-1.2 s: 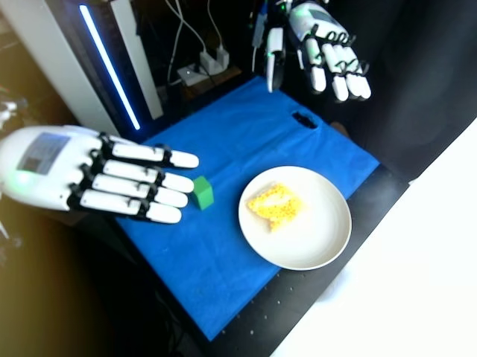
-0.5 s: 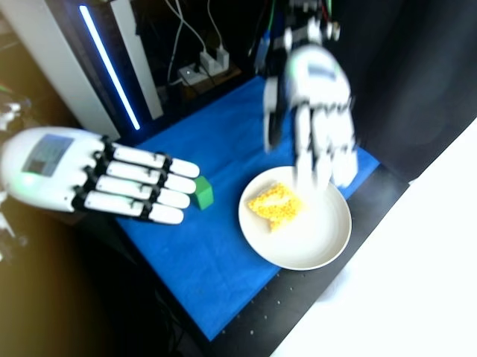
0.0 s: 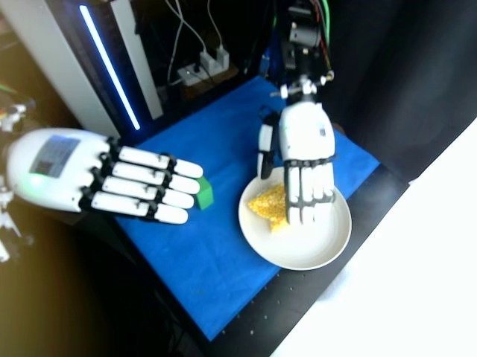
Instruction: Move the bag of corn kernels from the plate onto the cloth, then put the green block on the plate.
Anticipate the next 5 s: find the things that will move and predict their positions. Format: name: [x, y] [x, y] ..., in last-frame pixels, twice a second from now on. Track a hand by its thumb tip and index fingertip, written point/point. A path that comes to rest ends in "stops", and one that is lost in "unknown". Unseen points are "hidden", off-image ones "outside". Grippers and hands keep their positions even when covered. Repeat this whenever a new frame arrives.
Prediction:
bag of yellow corn kernels: [275, 206] [276, 192] [275, 155] [258, 128] [236, 124] [229, 133] stops
green block: [201, 193] [201, 193] [201, 193] [201, 193] [201, 193] hidden hidden [215, 174] hidden hidden [277, 213]
left robot hand: [142, 156]/[202, 172] [142, 156]/[202, 172] [142, 156]/[202, 172] [142, 157]/[202, 172] [152, 159]/[208, 174] [174, 169]/[221, 180] [190, 179]/[222, 182] [206, 167]/[225, 164] [253, 176]/[275, 177] [273, 198]/[297, 205] [263, 193]/[307, 209]
right robot hand: [263, 178]/[294, 225] [268, 178]/[285, 213] [272, 145]/[291, 169] [256, 118]/[273, 141] [232, 101]/[261, 128] [237, 90]/[291, 111] [257, 88]/[313, 99] [261, 87]/[316, 98] [261, 85]/[315, 98] [257, 87]/[312, 100] [257, 87]/[312, 101]

